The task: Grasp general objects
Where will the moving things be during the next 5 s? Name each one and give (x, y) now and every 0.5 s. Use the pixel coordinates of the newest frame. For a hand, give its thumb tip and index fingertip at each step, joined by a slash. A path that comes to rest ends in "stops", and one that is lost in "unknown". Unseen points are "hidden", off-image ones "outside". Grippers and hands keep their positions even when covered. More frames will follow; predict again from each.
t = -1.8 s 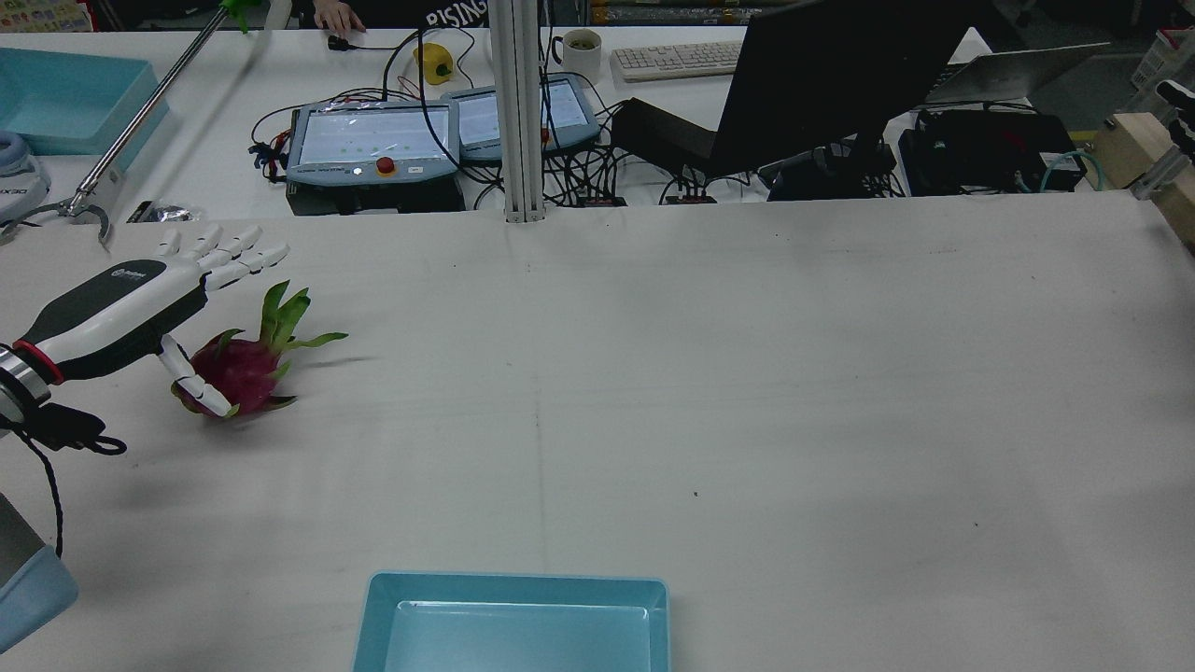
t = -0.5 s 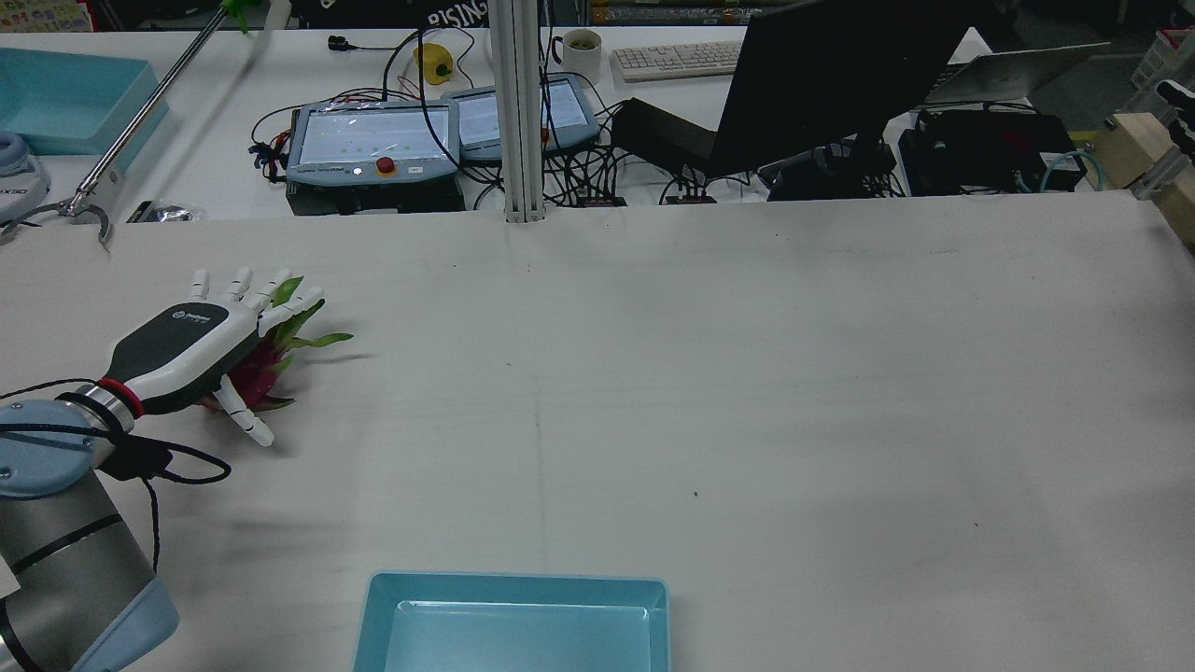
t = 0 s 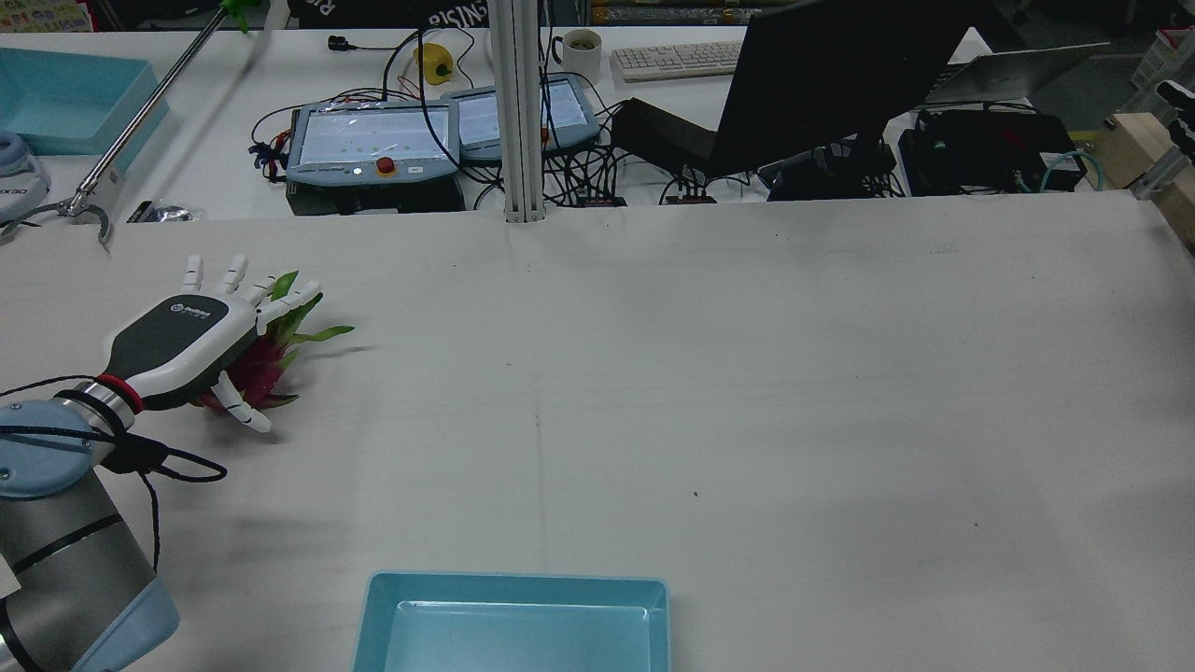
pink dragon fruit: (250, 360) (239, 368) (228, 376) (219, 389) (215, 405) (215, 405) (215, 405) (215, 405) (210, 406) (199, 409) (194, 411)
metal reacher tool with green handle: (129, 136) (129, 136) (129, 136) (129, 136) (129, 136) (129, 136) (133, 144) (149, 176) (160, 188) (162, 178) (161, 171)
white five-fingered robot hand: (267, 427)/(317, 286) (274, 420)/(307, 305) (281, 413)/(296, 323) (287, 399)/(288, 340) (301, 363)/(299, 336) (301, 398)/(328, 308) (290, 436)/(343, 292) (256, 453)/(327, 310) (223, 470)/(304, 329) (200, 484)/(278, 344) (194, 487)/(274, 344)

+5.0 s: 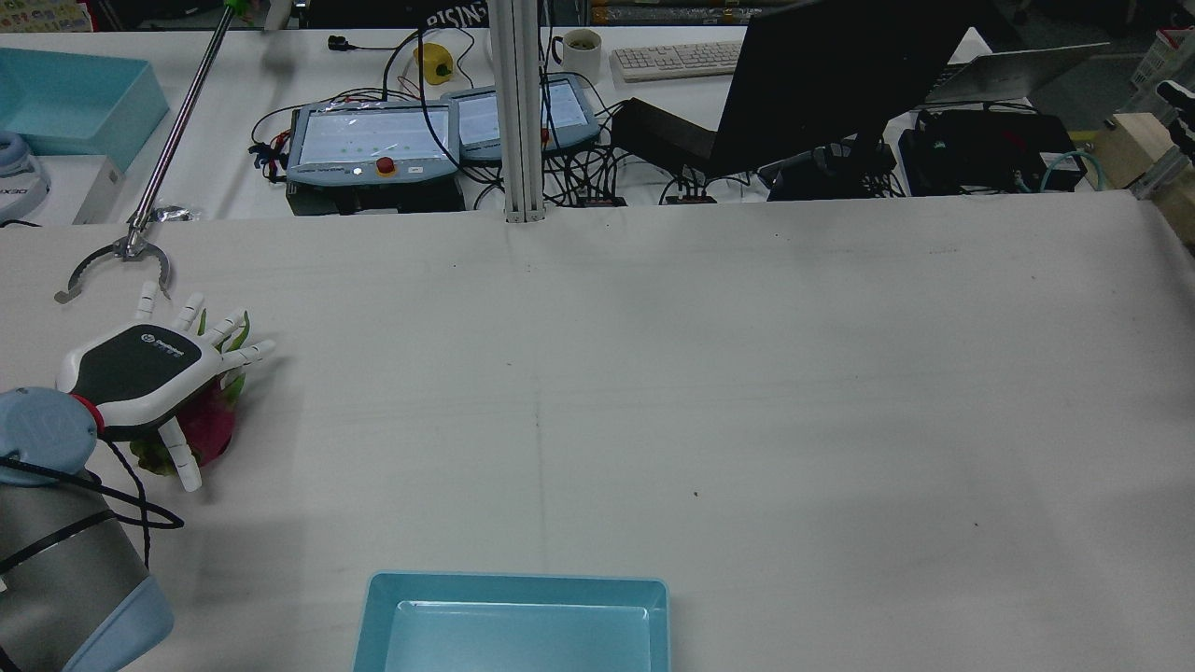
pink dragon fruit: (194, 411) (189, 414) (176, 429) (151, 443) (163, 431) (178, 383) (231, 388) (396, 557) (519, 633) (602, 654) (600, 662)
white five-fingered robot hand: (194, 487)/(274, 343) (200, 487)/(265, 356) (196, 493)/(231, 378) (224, 450)/(207, 408) (241, 407)/(227, 394) (247, 358)/(247, 346) (296, 369)/(302, 351) (476, 558)/(462, 520) (583, 654)/(574, 600) (600, 670)/(683, 645) (538, 588)/(648, 584)

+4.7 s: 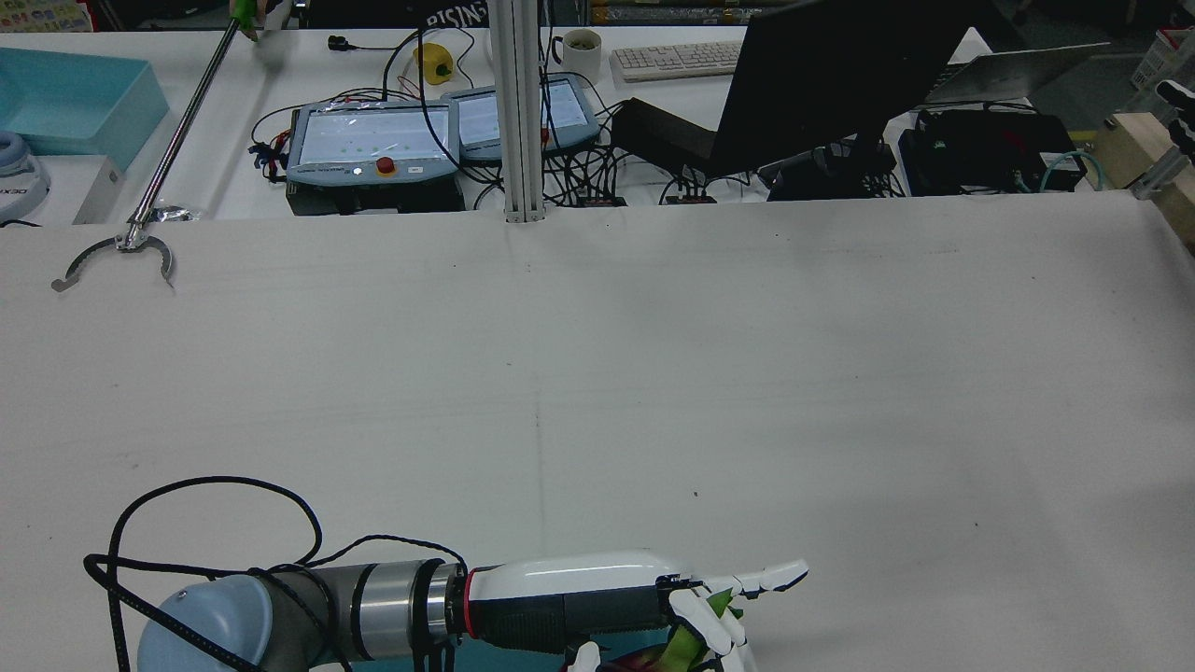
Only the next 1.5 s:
pink dragon fruit: (635, 665) (572, 661) (510, 657) (456, 653)
white five-fingered robot hand: (594, 670)/(738, 670) (494, 524)/(579, 517) (395, 378)/(420, 365) (308, 250)/(282, 231)

